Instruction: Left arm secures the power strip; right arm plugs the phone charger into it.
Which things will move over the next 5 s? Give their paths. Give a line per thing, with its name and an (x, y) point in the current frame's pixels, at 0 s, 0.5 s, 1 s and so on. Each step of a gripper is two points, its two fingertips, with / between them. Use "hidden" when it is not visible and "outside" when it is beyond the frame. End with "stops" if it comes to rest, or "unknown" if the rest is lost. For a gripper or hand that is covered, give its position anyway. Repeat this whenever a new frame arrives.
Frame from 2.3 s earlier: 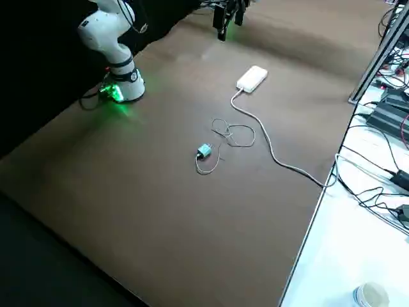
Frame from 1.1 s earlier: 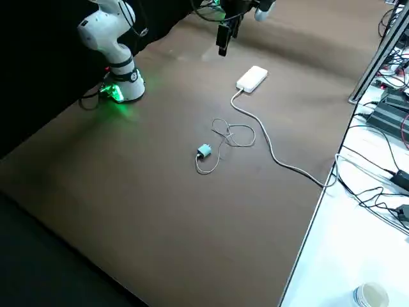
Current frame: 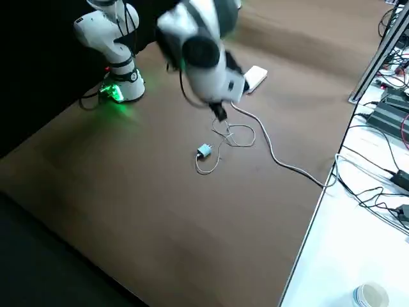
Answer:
robot's left gripper: outside outside outside (303, 14)/(305, 16) (297, 26)/(297, 28) (287, 40)/(287, 40) (275, 51)/(275, 51) (269, 58)/(269, 58) (264, 65)/(264, 65) (259, 70)/(259, 70) (260, 70)/(260, 71)
robot's right gripper: (219, 113)/(207, 91) (215, 137)/(197, 121) (209, 147)/(192, 134) (208, 147)/(191, 135) (208, 151)/(193, 138) (209, 153)/(196, 142) (211, 154)/(197, 143) (210, 153)/(199, 144) (211, 153)/(200, 145) (211, 153)/(203, 147) (212, 155)/(204, 149)

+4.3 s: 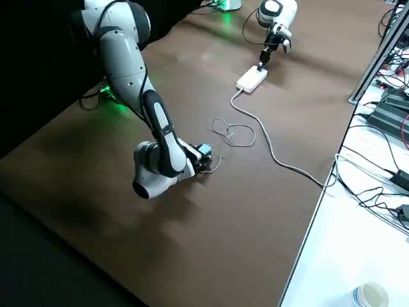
light blue phone charger with white cable: (205, 150) (209, 150) (212, 151) hidden hidden hidden (260, 58) (259, 54) (257, 55) (254, 62) (251, 69)
robot's right gripper: (211, 153)/(202, 146) (211, 153)/(203, 147) (219, 153)/(210, 147) (231, 134)/(223, 126) (244, 106)/(238, 95) (256, 82)/(253, 71) (261, 63)/(261, 53) (259, 55)/(262, 47) (251, 63)/(255, 57) (250, 66)/(255, 61) (247, 72)/(252, 68)

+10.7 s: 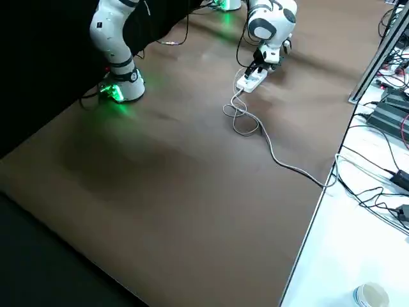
robot's left gripper: (260, 71)/(260, 71) (260, 71)/(260, 71) (260, 71)/(260, 71) (266, 71)/(266, 71) (271, 64)/(271, 64) (284, 50)/(284, 50) (298, 34)/(299, 34) outside outside outside outside
robot's right gripper: (246, 78)/(251, 73) (246, 76)/(254, 69) (252, 76)/(263, 68) (254, 93)/(267, 79) (250, 70)/(267, 52) (238, 50)/(254, 35) (228, 44)/(245, 30) (229, 37)/(245, 22) stops

